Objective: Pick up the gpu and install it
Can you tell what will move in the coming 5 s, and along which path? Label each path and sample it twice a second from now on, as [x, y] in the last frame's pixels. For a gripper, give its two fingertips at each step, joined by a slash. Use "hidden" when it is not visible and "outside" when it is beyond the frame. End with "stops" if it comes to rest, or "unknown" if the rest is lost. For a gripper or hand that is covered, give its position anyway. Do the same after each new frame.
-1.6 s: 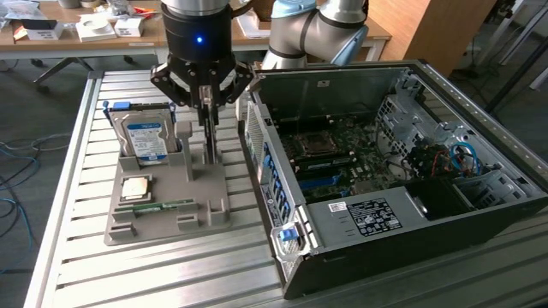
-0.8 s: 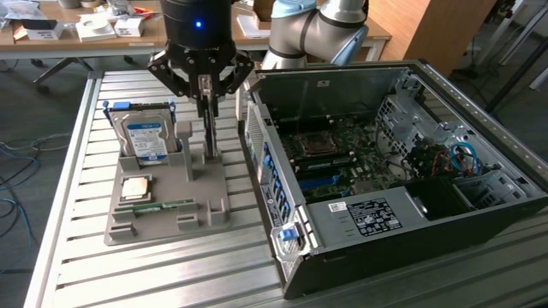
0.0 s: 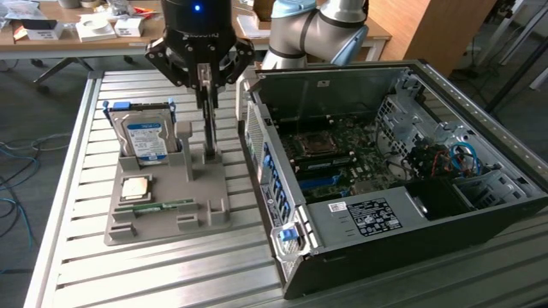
graphics card with black fan: [208, 114] [208, 107] [207, 100] [207, 92] [206, 85] [206, 82] [206, 80] [207, 79] [209, 78] [210, 77] [217, 76]
black robot gripper: [200, 108]/[214, 107] [200, 102]/[214, 101] [200, 96]/[214, 95] [199, 89]/[213, 89] [199, 83]/[213, 83] [199, 81]/[213, 80] [199, 79]/[213, 78] [199, 77]/[214, 76] [201, 77]/[215, 76] [203, 77]/[217, 76] [209, 76]/[224, 76]

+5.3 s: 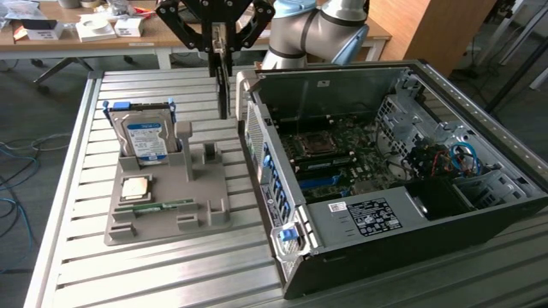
graphics card with black fan: [222, 76] [232, 76] [242, 75] [251, 75] [260, 74] [270, 73] [281, 73] [290, 73] [299, 73] [309, 72] [320, 72]
black robot gripper: [214, 76]/[229, 75] [224, 76]/[238, 75] [233, 75]/[248, 74] [243, 74]/[257, 73] [253, 74]/[266, 73] [262, 73]/[276, 73] [274, 73]/[287, 72] [283, 72]/[296, 71] [291, 72]/[304, 71] [301, 71]/[314, 70] [311, 71]/[324, 70]

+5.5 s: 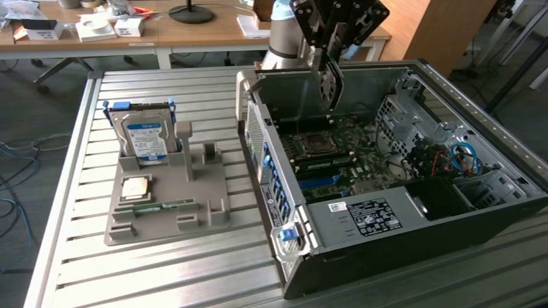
graphics card with black fan: [330, 71] [336, 70] [344, 69] [351, 68] [358, 68] [365, 67] [371, 67] [378, 67] [382, 66] [385, 66] [387, 65]
black robot gripper: [321, 70]/[334, 69] [328, 70]/[341, 69] [336, 69]/[349, 68] [344, 68]/[356, 68] [352, 68]/[363, 68] [359, 68]/[370, 67] [366, 68]/[377, 67] [373, 68]/[384, 67] [378, 67]/[388, 66] [382, 67]/[392, 66] [383, 67]/[394, 66]

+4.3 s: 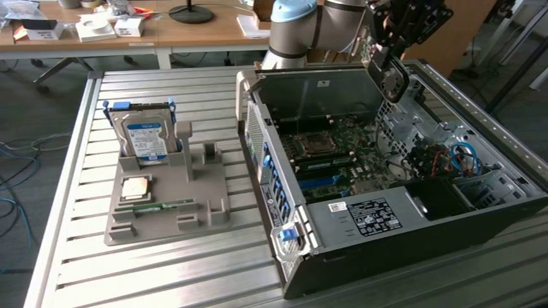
graphics card with black fan: [384, 66] [386, 65] [389, 65] [395, 64] [398, 63] stops
black robot gripper: [381, 67]/[391, 66] [383, 67]/[393, 66] [386, 66]/[396, 66] [391, 66]/[402, 65] [396, 66]/[406, 64] stops

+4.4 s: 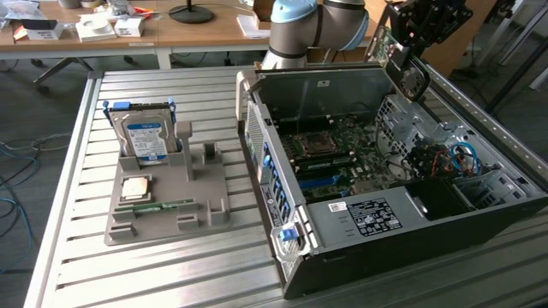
graphics card with black fan: [402, 62] [401, 62] [400, 62] [399, 62] [398, 62] [396, 62] [395, 62] [393, 63] stops

